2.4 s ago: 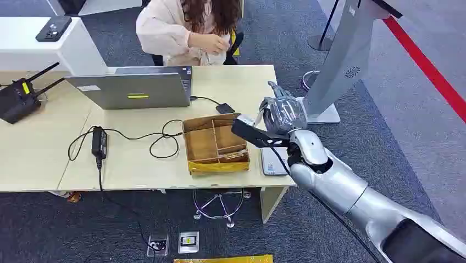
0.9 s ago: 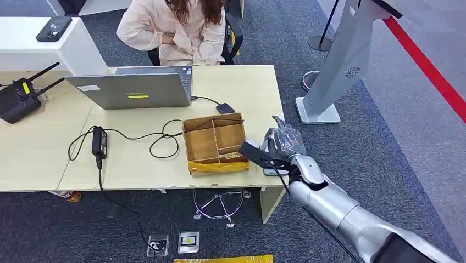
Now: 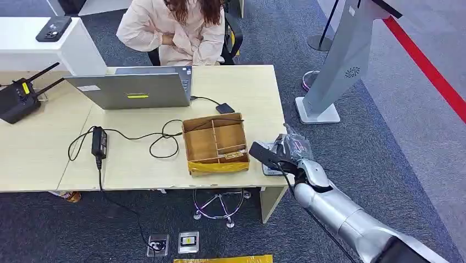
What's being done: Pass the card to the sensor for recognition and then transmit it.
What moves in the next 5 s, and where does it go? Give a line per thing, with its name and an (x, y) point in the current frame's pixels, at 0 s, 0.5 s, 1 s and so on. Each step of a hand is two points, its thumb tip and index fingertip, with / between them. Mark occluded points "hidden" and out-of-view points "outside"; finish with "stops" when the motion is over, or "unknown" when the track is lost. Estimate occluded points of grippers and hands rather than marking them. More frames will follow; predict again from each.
white ID card: (275, 147) (277, 148) (268, 133) (235, 109) (229, 105) (240, 103) (246, 98) (245, 96) (232, 89) (229, 88) (229, 88)
right robot hand: (277, 146)/(278, 141) (279, 147)/(280, 142) (271, 130)/(271, 124) (239, 105)/(237, 99) (232, 101)/(231, 95) (244, 99)/(244, 92) (252, 95)/(252, 87) (246, 105)/(250, 72) (237, 102)/(254, 69) (249, 115)/(271, 81) (251, 140)/(272, 94)
human hand on the left: (176, 37)/(178, 43) (176, 37)/(178, 43) (176, 37)/(178, 43) (197, 29)/(203, 38) (208, 76)/(206, 91) (226, 94)/(226, 106) (232, 94)/(234, 104) (234, 95)/(234, 101) (226, 72)/(228, 79) (177, 40)/(178, 47) outside

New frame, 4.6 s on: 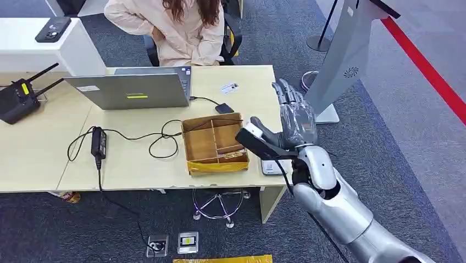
right robot hand: (253, 119)/(275, 84) (247, 148)/(267, 101) (229, 180)/(247, 128) (225, 181)/(248, 130) (217, 181)/(232, 132) (214, 179)/(219, 133) (216, 177)/(217, 134) (219, 174)/(218, 133) (223, 171)/(222, 129) (225, 168)/(224, 127) (229, 168)/(228, 128)

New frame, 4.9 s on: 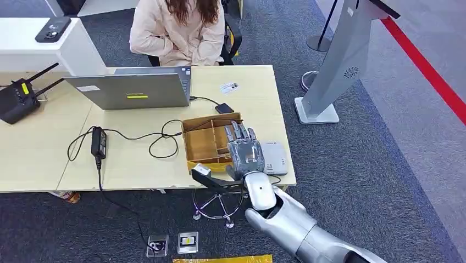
gold bank card: (232, 155) (232, 155) (232, 155) (232, 155) (232, 155) (232, 156) (231, 156) (230, 154) (227, 144) (222, 122) (240, 110)
right robot hand: (229, 168)/(227, 128) (233, 169)/(231, 130) (235, 170)/(235, 132) (235, 171)/(234, 132) (233, 171)/(232, 133) (236, 164)/(237, 141) (237, 159)/(238, 144) (235, 156)/(236, 142) (232, 145)/(231, 132) (226, 122)/(223, 109) (244, 112)/(242, 99)
human hand on the left: outside outside outside outside outside outside outside outside outside (202, 24)/(205, 31) (226, 51)/(228, 62)

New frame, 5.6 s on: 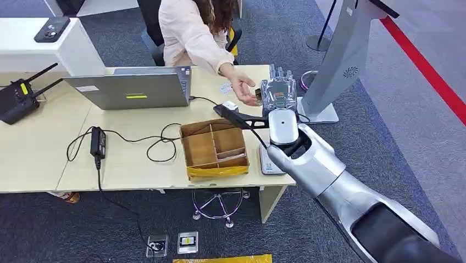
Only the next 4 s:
gold bank card: (261, 95) hidden hidden hidden (229, 81) stops
right robot hand: (267, 100)/(265, 86) (260, 104)/(264, 80) (254, 107)/(263, 73) (254, 106)/(270, 69) (264, 98)/(289, 71) (315, 103)/(346, 88) (353, 127)/(380, 114) (367, 168)/(382, 162) (374, 200)/(387, 196)
human hand on the left: (254, 84)/(256, 99) (252, 86)/(257, 98) (251, 88)/(257, 97) (241, 81)/(247, 87) (218, 59)/(221, 66) (174, 40)/(176, 46) (174, 34)/(176, 39) stops

